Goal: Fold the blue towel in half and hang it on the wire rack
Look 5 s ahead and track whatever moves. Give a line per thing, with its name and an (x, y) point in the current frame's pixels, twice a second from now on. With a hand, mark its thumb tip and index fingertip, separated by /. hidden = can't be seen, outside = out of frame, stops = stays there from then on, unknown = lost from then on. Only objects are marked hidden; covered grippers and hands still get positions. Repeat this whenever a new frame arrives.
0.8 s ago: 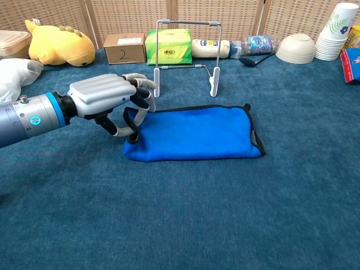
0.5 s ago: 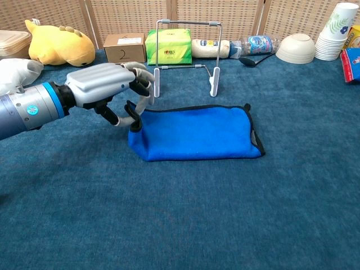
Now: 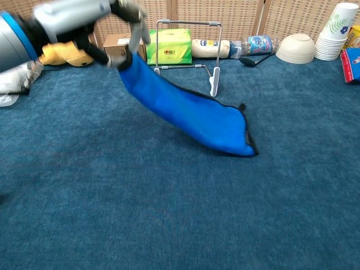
blue towel with black trim: (188, 113) (151, 51) (189, 34) (189, 25) (193, 21) (191, 20) (189, 27) (186, 40) (185, 52) stops
five-fingered robot hand: (124, 60)/(132, 52) outside outside outside outside outside outside outside outside (151, 5)/(172, 0) (86, 23)/(109, 0)

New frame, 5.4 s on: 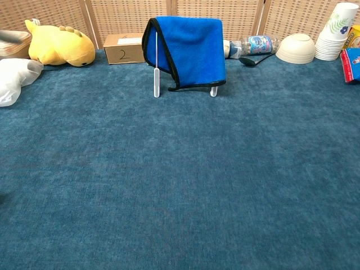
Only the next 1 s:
robot's left hand: (20, 15) outside outside

